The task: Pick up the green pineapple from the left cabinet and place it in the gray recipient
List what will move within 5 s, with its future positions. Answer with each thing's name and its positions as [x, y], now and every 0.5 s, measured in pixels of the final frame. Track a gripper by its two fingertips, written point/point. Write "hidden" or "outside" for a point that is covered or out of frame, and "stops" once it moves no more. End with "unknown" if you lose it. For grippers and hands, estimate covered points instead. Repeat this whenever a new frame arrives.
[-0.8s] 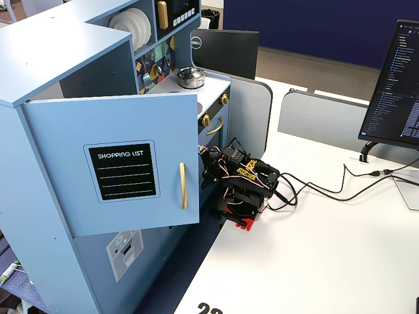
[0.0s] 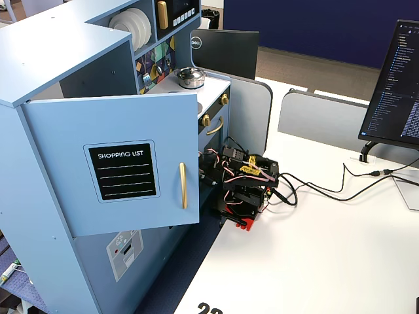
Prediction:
black robot gripper: [178, 186]/[181, 181] [166, 180]/[171, 173] [154, 174]/[161, 164] [143, 169]/[152, 156] [135, 174]/[143, 162] [133, 175]/[139, 166] [148, 166]/[153, 159] [171, 128]/[176, 122] [160, 104]/[165, 99] [150, 111]/[157, 101] [169, 131]/[175, 123]

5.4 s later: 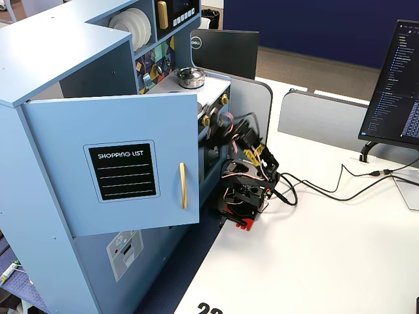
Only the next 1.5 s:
black robot gripper: [189, 148]/[194, 143] [201, 184]/[203, 181] [202, 188]/[204, 186] [202, 188]/[204, 186]

